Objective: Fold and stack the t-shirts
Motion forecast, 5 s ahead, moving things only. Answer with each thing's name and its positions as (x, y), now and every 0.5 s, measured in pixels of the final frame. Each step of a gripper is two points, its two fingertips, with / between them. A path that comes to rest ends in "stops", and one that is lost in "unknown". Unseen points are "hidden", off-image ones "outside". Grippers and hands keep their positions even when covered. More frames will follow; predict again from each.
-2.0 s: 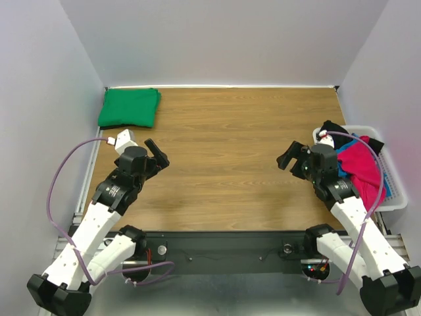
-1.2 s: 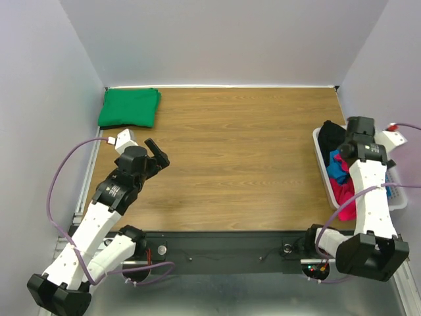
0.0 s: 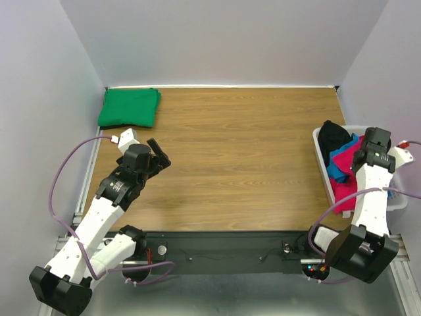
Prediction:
red t-shirt: (354, 174) (356, 170) (349, 146) (315, 129) (218, 119) (228, 146) (230, 151) (230, 151) (230, 152) (226, 158) (222, 163)
left gripper: (150, 140)/(137, 153) (150, 140)/(137, 153) (147, 140)/(135, 154) (144, 141)/(133, 154) (143, 142)/(131, 155) (142, 144)/(130, 157) (159, 140)/(147, 155) (168, 127)/(158, 140) (171, 131)/(166, 137) (168, 146)/(166, 148) (162, 156)/(160, 158)
right gripper: (357, 161)/(361, 162) (374, 139)/(377, 142) (364, 83)/(366, 86) (312, 60)/(315, 63) (220, 67)/(222, 71) (266, 134)/(276, 139) (279, 157)/(294, 165) (280, 169)/(295, 178) (280, 172)/(295, 181) (278, 174)/(293, 184) (271, 174)/(284, 182)

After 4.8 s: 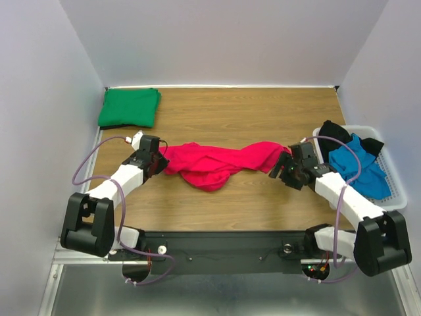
red t-shirt: (222, 163) (221, 163) (221, 163) (220, 165) (206, 144) (197, 144) (197, 136) (203, 112) (212, 105) (219, 150) (220, 151)
left gripper: (162, 156)/(160, 158) (162, 157)/(160, 159) (162, 157)/(160, 159) (160, 157)/(158, 159) (122, 122)/(120, 124) (83, 110)/(79, 112) (107, 76)/(104, 78) (137, 72)/(134, 75) (145, 113)/(141, 117) (154, 151)/(144, 163) (163, 148)/(148, 165)
right gripper: (272, 176)/(287, 185) (270, 171)/(280, 178) (269, 166)/(274, 170) (268, 159)/(271, 162) (297, 110)/(299, 113) (325, 90)/(327, 93) (304, 78)/(307, 81) (288, 83)/(291, 86) (293, 116)/(297, 120) (287, 163)/(299, 171) (280, 164)/(298, 175)

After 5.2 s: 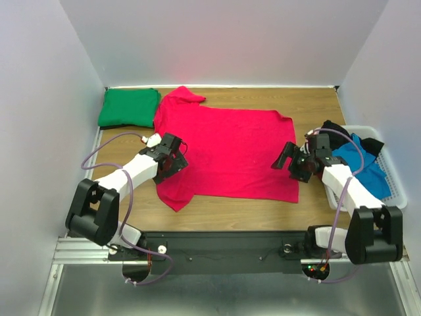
left gripper: (178, 152)/(158, 172) (164, 165)/(146, 187) (158, 174)/(141, 198) (162, 182)/(146, 208) (165, 167)/(147, 196) (175, 164)/(157, 190) (162, 176)/(149, 205) (163, 178)/(149, 209) (163, 165)/(146, 190) (161, 170)/(151, 180) (151, 180)/(143, 193)

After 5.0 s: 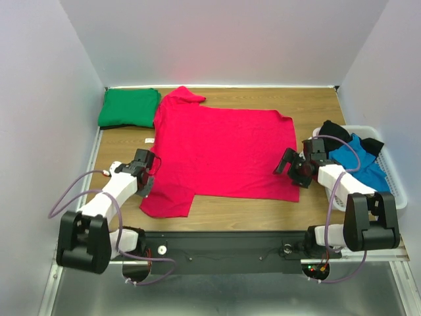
red t-shirt: (217, 153) (216, 153) (216, 153) (216, 153) (218, 152) (219, 151) (221, 150) (229, 145) (232, 142) stops
left gripper: (151, 180)/(143, 193) (151, 174)/(139, 207) (168, 132)/(149, 156) (196, 95)/(180, 111) (180, 88)/(165, 105) (186, 86)/(170, 102) (191, 93)/(175, 109) (194, 88)/(177, 105) (197, 86)/(181, 102) (176, 110)/(160, 126) (172, 181)/(153, 201)
right gripper: (276, 172)/(293, 184) (277, 172)/(294, 183) (279, 148)/(296, 158) (264, 124)/(280, 129) (262, 109)/(278, 114) (268, 114)/(284, 117) (267, 125)/(283, 128) (273, 117)/(289, 121) (276, 114)/(291, 119) (284, 127)/(301, 133) (284, 149)/(300, 157)

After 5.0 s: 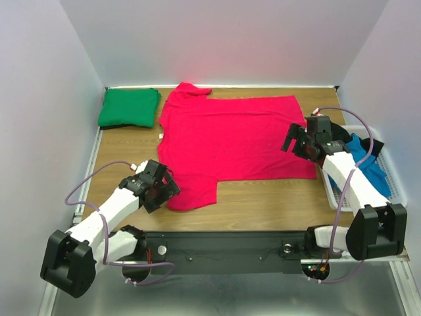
left gripper: (172, 181)/(153, 201) (170, 194)/(163, 201) (160, 188)/(156, 192) (157, 184)/(154, 186) (157, 184)/(154, 186) (157, 184)/(154, 186) (157, 184)/(154, 186) (157, 184)/(154, 186) (157, 184)/(154, 186) (155, 183)/(152, 186) (155, 178)/(153, 181)
right gripper: (284, 149)/(300, 157) (285, 154)/(301, 163) (287, 161)/(302, 170) (289, 179)/(303, 188) (293, 177)/(305, 189) (294, 178)/(303, 188) (296, 183)/(301, 189) (295, 179)/(303, 187) (296, 177)/(301, 182) stops

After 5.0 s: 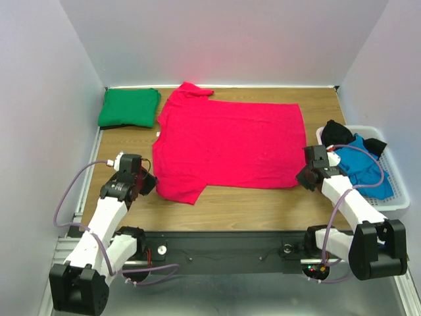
red t-shirt: (226, 144) (227, 136) (229, 131) (229, 128) (229, 128) (229, 128) (229, 128) (229, 128) (224, 147) (222, 157) (222, 157)
left gripper: (155, 178)/(153, 181) (161, 151)/(158, 153) (165, 128)/(162, 130) (164, 118)/(162, 121) (165, 115)/(163, 117) (168, 104)/(159, 117) (169, 103)/(155, 121) (170, 117)/(157, 135) (162, 144)/(147, 163) (163, 157)/(146, 177) (176, 151)/(159, 172)
right gripper: (296, 177)/(299, 180) (295, 157)/(297, 159) (297, 142)/(299, 144) (296, 137)/(299, 140) (294, 135)/(296, 138) (291, 131)/(299, 136) (286, 130)/(302, 138) (277, 140)/(293, 148) (276, 160)/(293, 169) (279, 177)/(296, 185) (279, 177)/(295, 186)

